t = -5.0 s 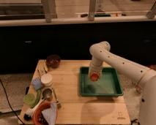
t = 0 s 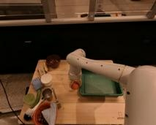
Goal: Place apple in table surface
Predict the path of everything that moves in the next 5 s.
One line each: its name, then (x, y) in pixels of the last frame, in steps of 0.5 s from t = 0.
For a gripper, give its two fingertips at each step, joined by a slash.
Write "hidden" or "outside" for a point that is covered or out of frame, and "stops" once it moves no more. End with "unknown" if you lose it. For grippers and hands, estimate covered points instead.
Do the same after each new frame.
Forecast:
red apple: (75, 85) (75, 86) (76, 86) (76, 87) (77, 87) (77, 87) (77, 88) (78, 88) (78, 89) stops
robot's right gripper: (75, 88)/(74, 88) (76, 89)/(74, 90) (77, 90)/(74, 91) (73, 88)/(72, 89) (67, 89)/(66, 90) (66, 90)/(65, 90) (71, 92)/(70, 92) (73, 92)/(72, 93) (75, 92)/(74, 92) (77, 92)/(76, 92) (79, 92)/(78, 92)

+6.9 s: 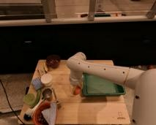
red apple: (77, 90) (75, 90) (74, 90) (74, 90) (73, 92) (72, 93) (73, 95) (74, 96) (74, 95) (74, 95) (74, 94)
robot's right gripper: (77, 93)/(76, 93) (78, 91)/(71, 95) (81, 88)/(67, 96) (80, 88)/(66, 96) stops

